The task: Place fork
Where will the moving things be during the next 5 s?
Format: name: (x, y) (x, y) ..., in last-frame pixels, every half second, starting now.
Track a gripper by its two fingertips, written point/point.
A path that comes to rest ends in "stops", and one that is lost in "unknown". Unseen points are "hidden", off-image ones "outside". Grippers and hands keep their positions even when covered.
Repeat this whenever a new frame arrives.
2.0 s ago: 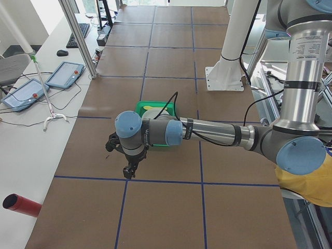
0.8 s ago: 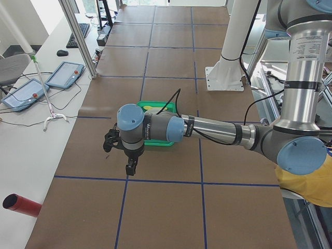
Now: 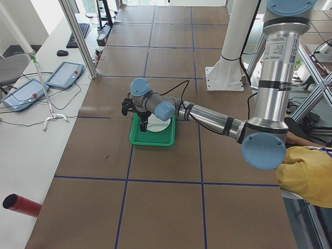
robot's left gripper: (145, 130)/(148, 116) (152, 123)/(153, 113) (153, 125)/(154, 117) (153, 127)/(155, 119) (154, 126)/(155, 120) (154, 127)/(155, 121) (154, 127)/(155, 122) (154, 127)/(155, 123) (154, 123)/(155, 121) (150, 126)/(150, 124) (150, 134)/(150, 132)

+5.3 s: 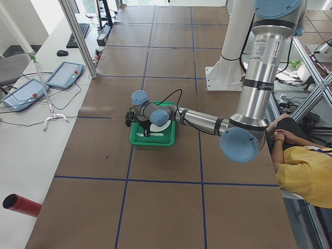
robot's left gripper: (149, 136)/(149, 134) (148, 139)/(148, 137) (148, 141)/(149, 134) (145, 142)/(146, 134) (139, 169)/(143, 158) (137, 191)/(142, 176) (137, 189)/(141, 169) (142, 192)/(147, 172) (147, 196)/(151, 176) stops

